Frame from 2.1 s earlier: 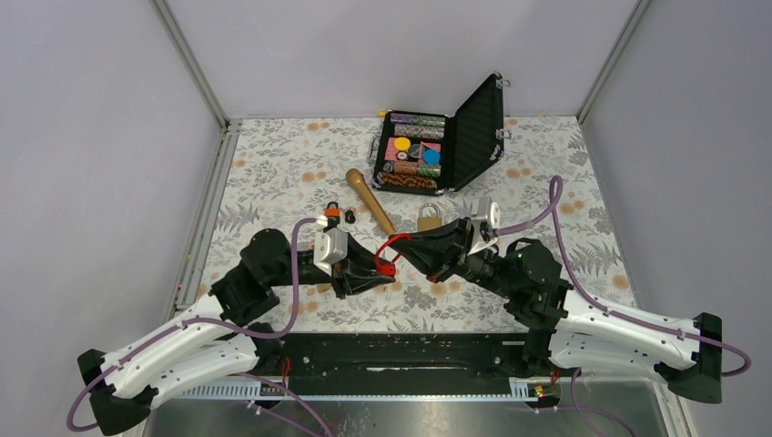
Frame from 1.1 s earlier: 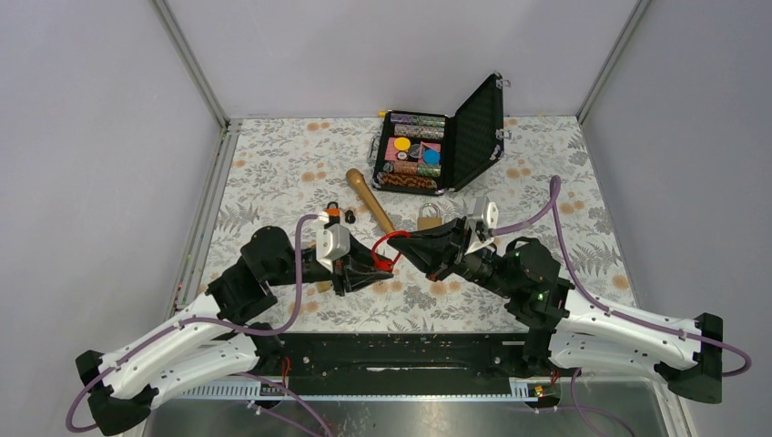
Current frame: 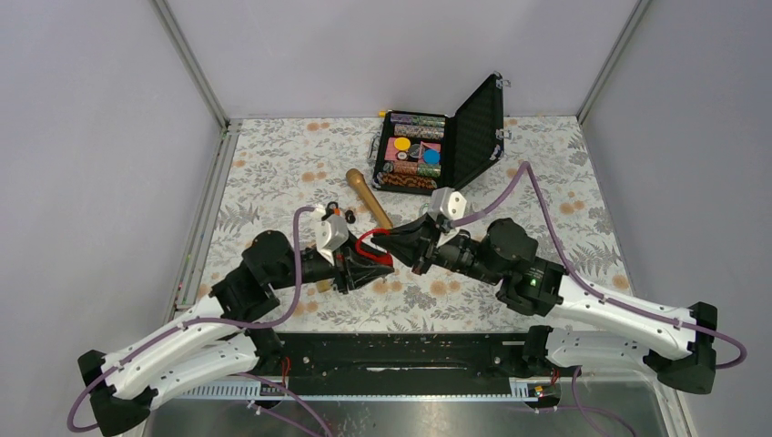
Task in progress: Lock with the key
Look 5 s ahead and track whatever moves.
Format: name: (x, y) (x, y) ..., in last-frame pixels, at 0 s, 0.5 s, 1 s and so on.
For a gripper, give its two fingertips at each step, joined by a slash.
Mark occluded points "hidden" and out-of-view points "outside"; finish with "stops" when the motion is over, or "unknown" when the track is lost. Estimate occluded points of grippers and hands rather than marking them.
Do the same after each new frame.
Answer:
red cable padlock: (375, 249) (373, 253) (370, 248) (361, 233) (356, 235) (351, 243) (346, 250) (344, 228) (347, 200) (348, 215) (350, 223)
robot's left gripper: (392, 257)/(394, 265) (388, 265)/(390, 272) (387, 256)/(390, 263) (384, 243)/(387, 250) (386, 263)/(384, 272) (382, 268)/(379, 277) (380, 265)/(378, 274) (378, 243)/(378, 250) (378, 223)/(382, 226) (377, 237)/(379, 243) (380, 245)/(381, 252)
robot's right gripper: (371, 237)/(371, 237) (371, 243)/(371, 243) (375, 257)/(380, 247) (400, 272)/(410, 243) (377, 287)/(377, 262) (374, 283)/(372, 275) (369, 282)/(367, 277) (366, 261)/(366, 261) (367, 249)/(383, 233) (376, 287)/(385, 259) (366, 277)/(372, 256)

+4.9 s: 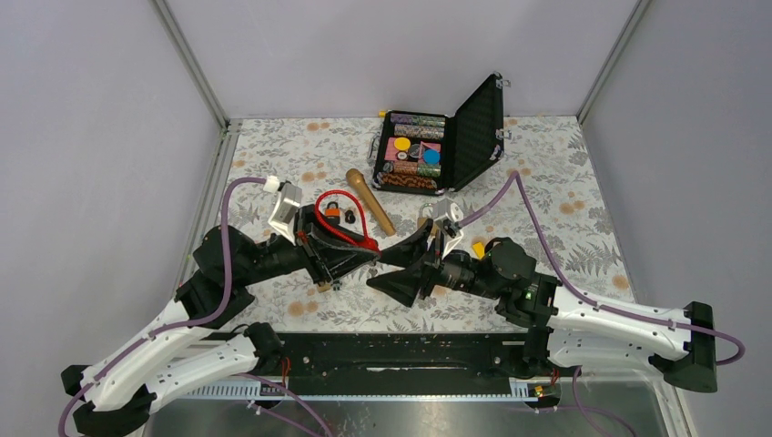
red cable padlock: (350, 223) (351, 224) (351, 228) (340, 252) (335, 262) (334, 266) (334, 266) (338, 261) stops
small silver key: (374, 264) hidden hidden hidden hidden hidden hidden hidden (374, 282) (375, 282) hidden
robot's left gripper: (380, 245)/(381, 251) (381, 246)/(382, 253) (380, 245)/(381, 252) (370, 266)/(370, 273) (361, 257)/(362, 264) (363, 280)/(363, 289) (362, 273)/(362, 282) (370, 264)/(370, 273) stops
robot's right gripper: (367, 279)/(372, 256) (366, 266)/(369, 254) (367, 264)/(367, 262) (367, 290)/(367, 288) (362, 279)/(362, 277) (362, 303)/(362, 302) (368, 296)/(368, 290) (367, 306)/(370, 269) (360, 286)/(362, 271) stops

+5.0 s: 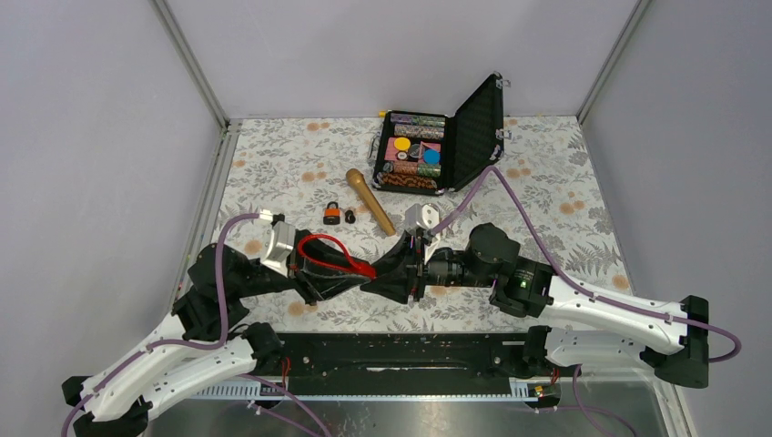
red cable padlock: (340, 258) (339, 258) (339, 257) (340, 259) (344, 260) (346, 258) (347, 255) (350, 255) (347, 250) (343, 241) (348, 228)
robot's left gripper: (372, 266)/(372, 275) (371, 266)/(372, 275) (371, 266)/(372, 275) (368, 268)/(369, 277) (368, 271)/(369, 279) (372, 264)/(373, 272) (377, 266)/(378, 274) (377, 266)/(377, 275) (367, 262)/(369, 269) (366, 241)/(372, 261) (371, 244)/(376, 260)
robot's right gripper: (360, 285)/(361, 272) (359, 285)/(360, 276) (359, 284)/(360, 274) (360, 288)/(360, 288) (371, 290)/(371, 290) (365, 303)/(368, 284) (370, 301)/(372, 268) (363, 284)/(363, 282) (363, 282)/(363, 281) (356, 273)/(356, 272) (358, 263)/(359, 262)

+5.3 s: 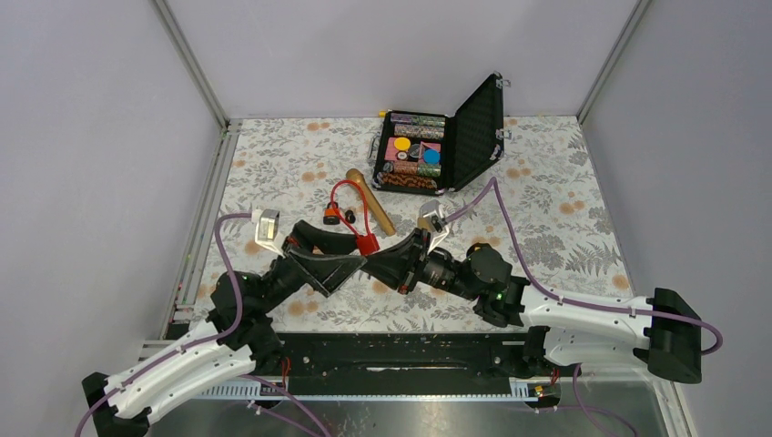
red cable padlock: (356, 221) (355, 225) (355, 229) (360, 256) (365, 283) (369, 287) (373, 248) (372, 216) (365, 211) (359, 214) (358, 230)
robot's left gripper: (366, 238)/(367, 255) (371, 242)/(372, 244) (370, 245)/(371, 248) (371, 264)/(372, 268) (375, 272)/(376, 278) (350, 243)/(357, 268) (346, 224)/(368, 253) (353, 223)/(372, 242) (374, 219)/(382, 241) (384, 227)/(385, 233) (382, 244)/(383, 249)
robot's right gripper: (358, 261)/(359, 260) (356, 264)/(356, 263) (364, 268)/(365, 267) (376, 286)/(376, 285) (384, 293)/(384, 292) (406, 291)/(406, 290) (406, 249)/(407, 248) (391, 244)/(392, 243) (375, 248)/(375, 247) (372, 249)/(372, 248) (376, 266)/(377, 265)

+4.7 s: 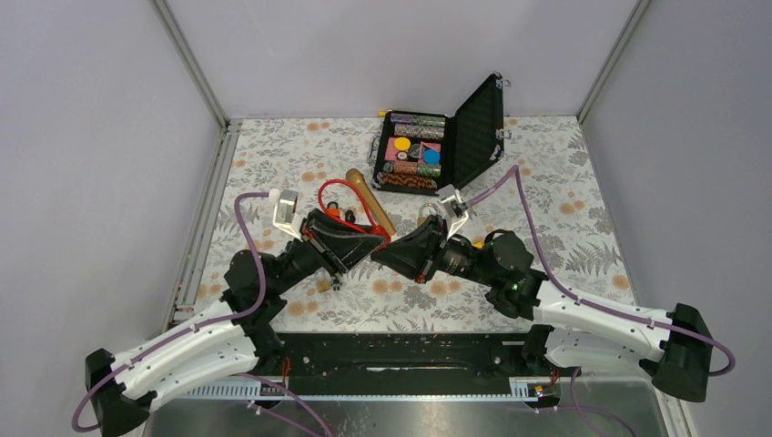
red cable padlock: (356, 216) (361, 242) (359, 240) (356, 231) (359, 235) (355, 238) (353, 238) (358, 229) (362, 220) (369, 226) (368, 230)
robot's left gripper: (385, 231)/(385, 234) (383, 258)/(384, 263) (367, 239)/(369, 245) (376, 244)/(379, 250) (378, 247)/(380, 254) (373, 248)/(376, 254) (367, 251)/(370, 255) (373, 246)/(376, 250) (376, 235)/(380, 240) (383, 247)/(385, 252) (379, 246)/(382, 252)
robot's right gripper: (372, 253)/(372, 252) (384, 278)/(384, 276) (395, 298)/(397, 278) (381, 279)/(388, 247) (375, 260)/(375, 260) (376, 265)/(376, 265) (363, 271)/(363, 271) (375, 264)/(375, 264) (384, 293)/(389, 268) (382, 259)/(389, 235) (374, 260)/(378, 240)

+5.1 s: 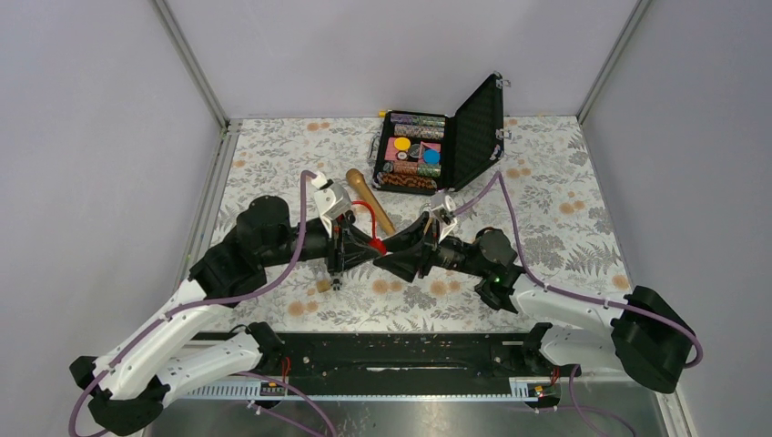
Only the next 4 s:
red cable padlock: (368, 231) (367, 228) (363, 239) (354, 217) (368, 221) (413, 273) (426, 276) stops
small silver key: hidden hidden hidden (382, 271) (396, 256) hidden hidden hidden hidden
robot's left gripper: (379, 246)/(381, 251) (378, 243)/(381, 249) (372, 252)/(375, 258) (368, 229)/(371, 234) (386, 229)/(390, 233) (414, 288)/(419, 289) (419, 287)/(435, 289) (382, 268)/(413, 271) (299, 240)/(331, 240)
robot's right gripper: (374, 259)/(376, 244) (373, 253)/(373, 253) (371, 267)/(371, 267) (372, 263)/(372, 263) (410, 251)/(410, 251) (448, 274)/(448, 274) (438, 277)/(439, 278) (449, 263)/(467, 267) (549, 237)/(577, 248)

